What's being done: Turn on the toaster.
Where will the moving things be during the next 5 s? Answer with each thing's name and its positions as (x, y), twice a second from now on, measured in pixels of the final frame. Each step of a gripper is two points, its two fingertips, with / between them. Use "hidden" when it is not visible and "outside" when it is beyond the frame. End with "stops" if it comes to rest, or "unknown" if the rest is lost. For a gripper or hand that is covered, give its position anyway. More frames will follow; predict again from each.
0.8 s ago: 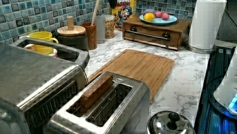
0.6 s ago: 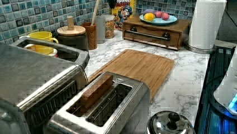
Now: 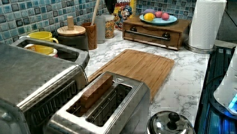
black robot gripper: (110, 14)/(111, 14) (112, 32)/(114, 31) (121, 46)/(123, 45) (130, 57)/(133, 56) (141, 66)/(143, 65) (151, 75)/(152, 74) (144, 78)/(146, 77) (140, 80)/(142, 79) (141, 83)/(142, 82) (142, 87)/(144, 86) (143, 91)/(145, 90)

